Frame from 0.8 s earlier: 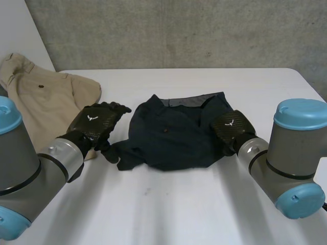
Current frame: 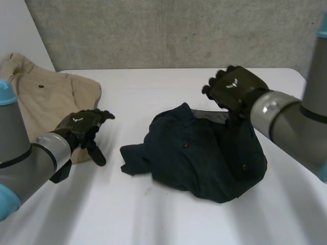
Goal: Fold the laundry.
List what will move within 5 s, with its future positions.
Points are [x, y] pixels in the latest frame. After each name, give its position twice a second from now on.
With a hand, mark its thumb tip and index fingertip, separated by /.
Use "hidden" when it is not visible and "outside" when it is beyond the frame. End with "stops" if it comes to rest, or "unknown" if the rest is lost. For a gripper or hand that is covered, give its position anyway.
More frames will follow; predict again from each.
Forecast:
dark navy shorts: [201, 152] [201, 152] [211, 89] [221, 68] [222, 112] [220, 140] [205, 137] [192, 91] [180, 110] [168, 129] [163, 137]
left robot hand: [103, 164]/[113, 117] [127, 179]/[135, 143] outside outside [138, 120]/[147, 74] [171, 143]/[188, 108] [125, 134]/[132, 117] [120, 59]/[127, 43] [114, 108]/[120, 87] [107, 157]/[114, 131] [103, 174]/[111, 150]
right robot hand: [230, 128]/[203, 92] [188, 116]/[172, 94] outside outside [214, 93]/[202, 76] [215, 113]/[202, 98] [230, 103]/[223, 92] [231, 38]/[225, 24] [236, 86]/[226, 66] [240, 133]/[227, 108] [234, 166]/[217, 136]

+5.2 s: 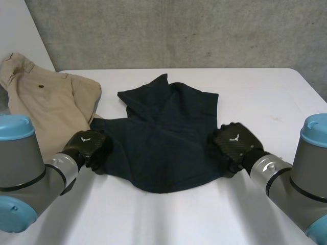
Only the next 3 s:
dark navy shorts: [163, 137] [163, 132] [166, 93] [169, 54] [156, 62] [160, 108] [164, 153]
left robot hand: [102, 172]/[111, 151] [106, 166]/[115, 153] outside outside [91, 71]/[96, 54] [92, 125]/[105, 98] [93, 179]/[115, 142]
right robot hand: [228, 175]/[211, 143] [224, 166]/[212, 148] outside outside [229, 50]/[223, 35] [234, 105]/[224, 87] [239, 159]/[225, 140]

